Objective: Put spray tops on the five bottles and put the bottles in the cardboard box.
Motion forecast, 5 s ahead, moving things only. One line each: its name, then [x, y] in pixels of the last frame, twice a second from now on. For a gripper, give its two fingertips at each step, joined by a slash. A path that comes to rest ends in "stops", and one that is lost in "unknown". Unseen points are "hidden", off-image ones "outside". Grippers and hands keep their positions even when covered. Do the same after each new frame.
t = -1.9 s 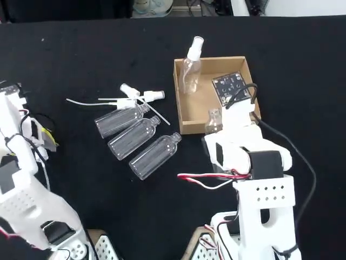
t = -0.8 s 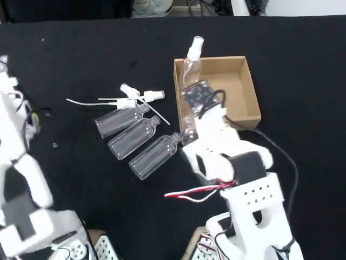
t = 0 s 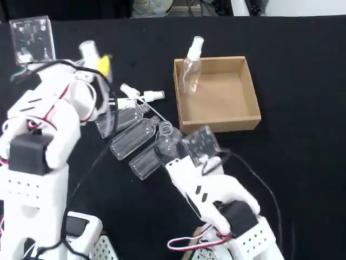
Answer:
clear plastic bottle: [170, 147] [170, 149] [170, 149] [170, 148] [170, 148] [170, 148] [170, 148] [170, 148] [172, 147] [188, 136] [234, 101]
white spray top with tube: [96, 69] [135, 67] [157, 68] [159, 68] [168, 92] [168, 119] [167, 120] [166, 120] [168, 120] [187, 107] [241, 70]
left gripper: [89, 57]/[109, 56] [127, 54]/[148, 53] [149, 56]/[170, 55] [151, 55]/[172, 55] [162, 81]/[182, 84] [163, 96]/[188, 102] [144, 85]/[171, 87] [129, 75]/[155, 75] [125, 87]/[152, 90] [84, 85]/[111, 85] [77, 106]/[92, 107]
right gripper: [155, 147]/[180, 134] [155, 148]/[180, 134] [154, 147]/[181, 134] [154, 146]/[181, 133] [154, 146]/[181, 132] [154, 146]/[181, 132] [154, 145]/[181, 132] [154, 145]/[181, 132] [155, 144]/[183, 132] [172, 132]/[201, 123] [218, 88]/[251, 87]

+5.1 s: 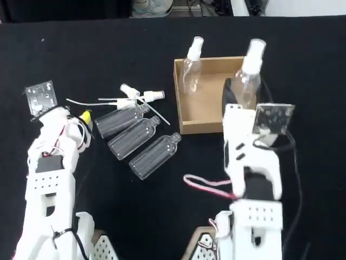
clear plastic bottle: [244, 94] [235, 76] [231, 77] [228, 77] [222, 74] [221, 76] [223, 76] [225, 77] [225, 80] [225, 80] [226, 82]
white spray top with tube: [252, 63] [240, 50] [235, 53] [232, 53] [225, 51] [224, 54] [226, 55] [229, 56] [229, 58] [229, 59] [231, 62]
right gripper: [228, 79]/[261, 80] [221, 66]/[250, 66] [218, 66]/[244, 67] [215, 64]/[241, 66] [210, 63]/[235, 64] [209, 66]/[234, 66] [211, 66]/[236, 66] [212, 66]/[238, 67] [212, 68]/[240, 69] [211, 69]/[241, 70] [212, 73]/[241, 73]

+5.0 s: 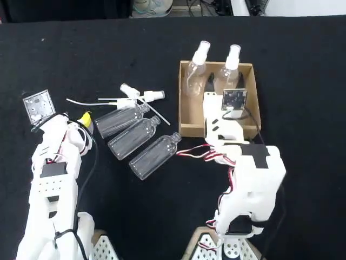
clear plastic bottle: [226, 82] [226, 82] [226, 82] [226, 82] [226, 82] [226, 82] [224, 80] [224, 79] [224, 78] [223, 78] [223, 75]
white spray top with tube: [231, 62] [231, 61] [231, 61] [231, 61] [231, 61] [231, 61] [231, 59] [230, 58] [229, 57] [229, 57] [229, 54]
right gripper: [212, 73]/[241, 73] [212, 73]/[242, 74] [215, 79]/[244, 81] [218, 87]/[247, 89] [221, 93]/[247, 95] [223, 97]/[246, 98] [221, 94]/[243, 96] [219, 93]/[242, 95] [218, 93]/[241, 94] [217, 92]/[240, 94] [216, 89]/[239, 91]

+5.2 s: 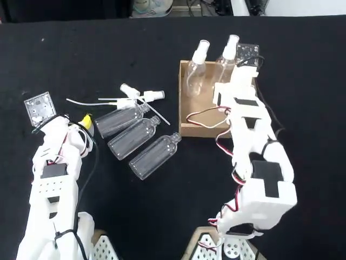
clear bottle with white spray top: [196, 70] [196, 70] [196, 70] [196, 69] [195, 67] [193, 65] stops
right gripper: [216, 87]/[239, 89] [212, 87]/[236, 88] [198, 100]/[222, 97] [193, 95]/[216, 93] [190, 90]/[213, 88] [189, 86]/[213, 85] [189, 87]/[212, 86] [187, 91]/[210, 89] [188, 89]/[212, 86] [181, 103]/[205, 98] [168, 128]/[190, 121]

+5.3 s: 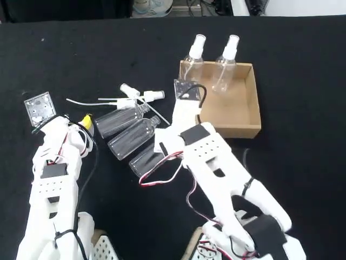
clear plastic bottle: [155, 157] [167, 168] [179, 179] [189, 188] [195, 195] [202, 196] [210, 180] [212, 180] [227, 171] [285, 165] [304, 164]
right gripper: [159, 143]/[181, 134] [164, 154]/[186, 146] [169, 164]/[191, 158] [174, 174]/[195, 167] [179, 184]/[199, 174] [185, 188]/[201, 174] [194, 175]/[210, 160] [197, 174]/[215, 161] [212, 167]/[233, 156] [273, 155]/[294, 150] [289, 149]/[312, 152]

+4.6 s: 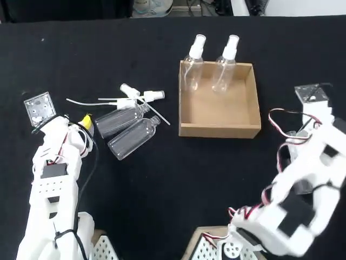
clear plastic bottle: [299, 164] [305, 164] [303, 165] [302, 156] [301, 142] [301, 141] [302, 141] [303, 141] [306, 138] [309, 127] [313, 117]
left gripper: [77, 114]/[89, 115] [77, 114]/[89, 115] [77, 114]/[89, 115] [77, 114]/[89, 115] [77, 114]/[89, 115] [77, 114]/[89, 115] [77, 114]/[89, 115] [77, 114]/[89, 115] [76, 111]/[89, 111] [72, 103]/[89, 103] [69, 95]/[90, 94]
right gripper: [287, 152]/[309, 149] [289, 148]/[313, 153] [291, 147]/[315, 152] [291, 141]/[315, 146] [289, 132]/[314, 135] [290, 130]/[314, 138] [291, 132]/[314, 139] [292, 136]/[315, 140] [295, 132]/[318, 137] [300, 119]/[322, 127] [304, 107]/[326, 116]

